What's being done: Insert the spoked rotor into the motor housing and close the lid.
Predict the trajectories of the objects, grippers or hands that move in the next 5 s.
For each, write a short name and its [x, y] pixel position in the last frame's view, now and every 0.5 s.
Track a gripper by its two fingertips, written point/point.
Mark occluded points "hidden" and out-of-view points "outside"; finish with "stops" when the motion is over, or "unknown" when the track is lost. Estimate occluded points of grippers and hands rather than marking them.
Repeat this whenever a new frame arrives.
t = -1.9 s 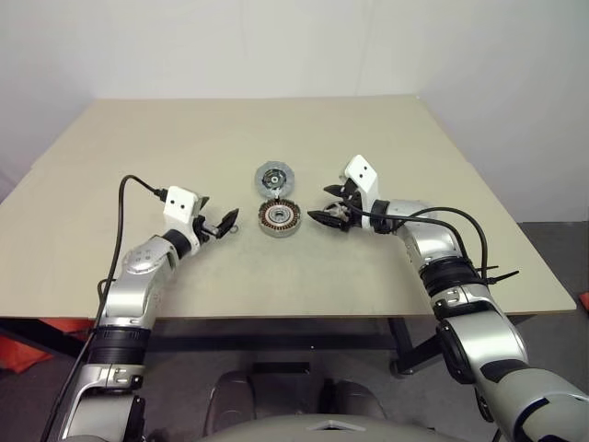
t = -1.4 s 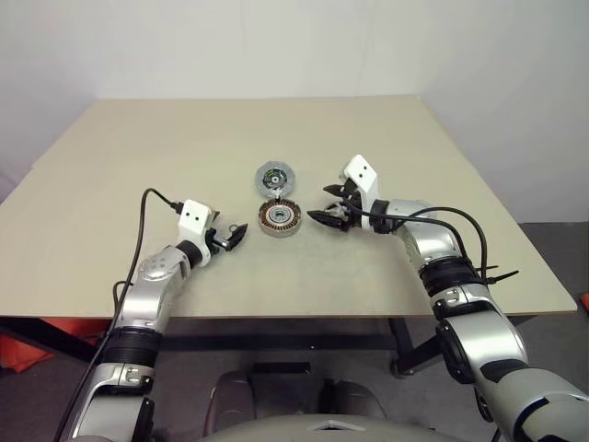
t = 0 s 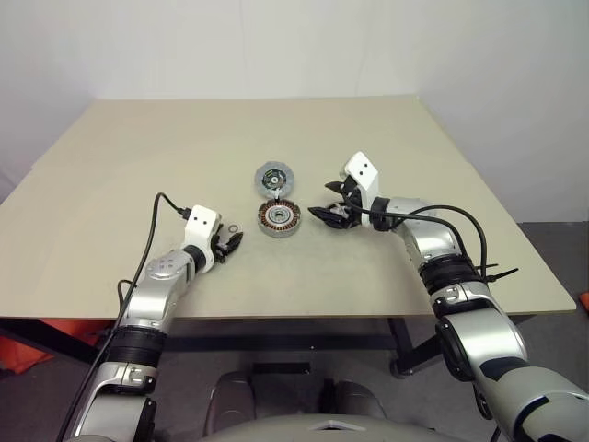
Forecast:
small metal ring: [233, 228] [235, 227] [236, 229] [237, 229] [238, 229] [239, 230] [239, 230] [239, 222] [244, 203] [260, 197] [269, 208]
left gripper: [223, 224]/[243, 232] [225, 222]/[246, 231] [227, 223]/[247, 231] [227, 223]/[248, 232] [230, 223]/[249, 232] [234, 224]/[249, 231] [238, 226]/[249, 231] [237, 218]/[246, 221] [240, 199]/[249, 202] [256, 191]/[263, 195] [265, 201]/[273, 207]
right gripper: [325, 185]/[308, 209] [325, 182]/[307, 206] [324, 180]/[307, 204] [324, 180]/[306, 203] [322, 179]/[305, 203] [322, 178]/[305, 202] [323, 177]/[305, 200] [323, 177]/[306, 200] [323, 177]/[306, 201] [323, 175]/[304, 199] [322, 173]/[303, 195]

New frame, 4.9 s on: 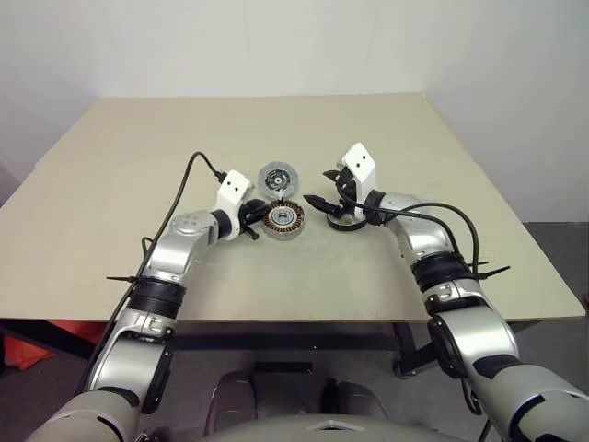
small metal ring: [268, 207] [274, 210] [280, 212] stops
left gripper: [264, 201]/[271, 206] [271, 203]/[278, 209] [278, 206]/[285, 211] [281, 206]/[289, 213] [261, 195]/[273, 204] [226, 185]/[242, 190] [224, 193]/[240, 198] [226, 197]/[242, 203] stops
right gripper: [322, 173]/[303, 195] [323, 174]/[304, 196] [324, 175]/[304, 197] [324, 176]/[305, 198] [321, 177]/[302, 199] [306, 187]/[291, 205] [297, 192]/[290, 200] [290, 195]/[287, 200] [286, 198]/[283, 203] [284, 203]/[281, 208] [283, 205]/[279, 211]

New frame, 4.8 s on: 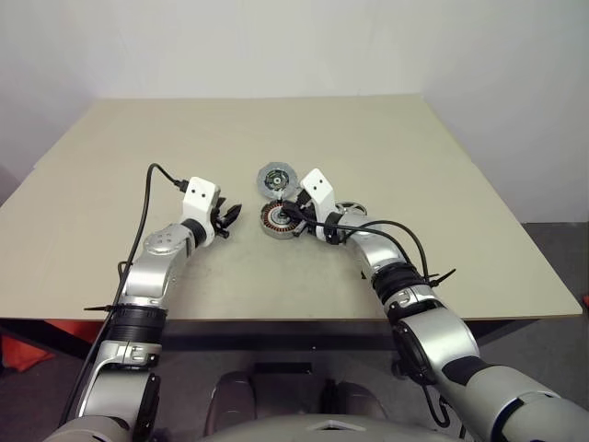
right gripper: [284, 204]/[281, 210] [281, 206]/[278, 211] [278, 205]/[275, 210] [278, 196]/[274, 202] [283, 198]/[280, 203] [279, 185]/[275, 190] [279, 202]/[276, 207] [276, 203]/[273, 208] [272, 211]/[268, 215] stops

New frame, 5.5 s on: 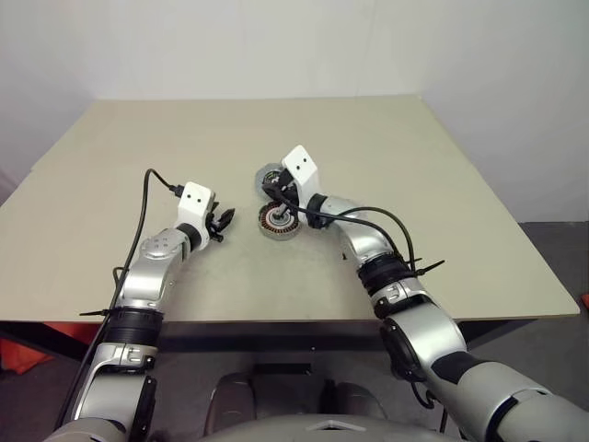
left gripper: [219, 203]/[235, 209] [218, 203]/[234, 209] [218, 203]/[233, 209] [217, 203]/[233, 209] [217, 203]/[233, 209] [218, 203]/[233, 210] [218, 205]/[233, 211] [217, 205]/[233, 212] [218, 207]/[234, 213] [217, 211]/[233, 217] [214, 213]/[229, 220]
right gripper: [266, 183]/[262, 188] [274, 204]/[271, 210] [271, 207]/[268, 212] [268, 212]/[264, 217] [275, 210]/[271, 215] [275, 205]/[271, 211] [279, 203]/[276, 208] [305, 192]/[301, 198] [350, 175]/[349, 181] [367, 200]/[371, 206] [349, 222]/[353, 228]

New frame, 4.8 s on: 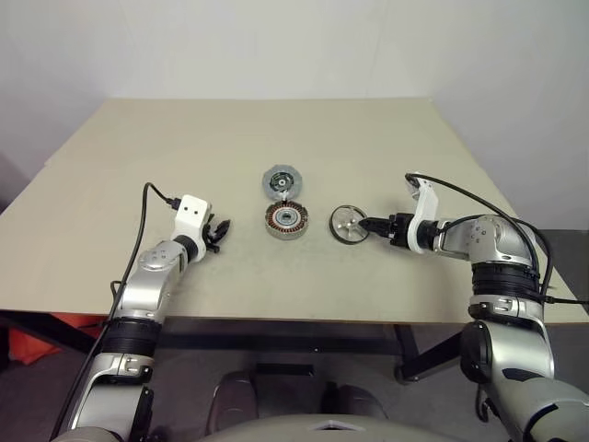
spoked rotor: [350, 225] [334, 223] [321, 204] [307, 186] [288, 205] [282, 209] [279, 211] [281, 211] [283, 212] [284, 212] [282, 202]
right gripper: [359, 222]/[363, 227] [335, 223]/[339, 228] [323, 204]/[325, 211] [310, 186]/[312, 193] [293, 204]/[294, 212] [285, 208]/[288, 216] [282, 210]/[286, 217] [284, 208]/[286, 217] [285, 206]/[287, 217] [283, 195]/[291, 218] [282, 173]/[285, 199]

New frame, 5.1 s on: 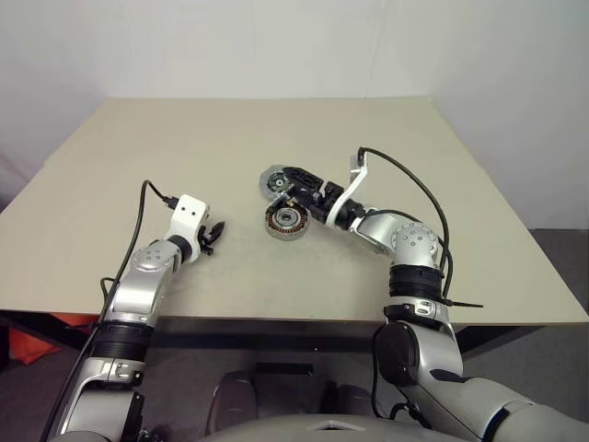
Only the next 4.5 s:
spoked rotor: [282, 200] [290, 200] [292, 204] [290, 202] [285, 197] [281, 197] [282, 209] stops
right gripper: [283, 169]/[283, 194] [291, 168]/[292, 195] [288, 183]/[294, 207] [291, 189]/[294, 202] [288, 186]/[290, 196] [287, 188]/[289, 197] [285, 199]/[288, 208] [285, 199]/[288, 210] [282, 196]/[289, 211] [284, 190]/[289, 206]

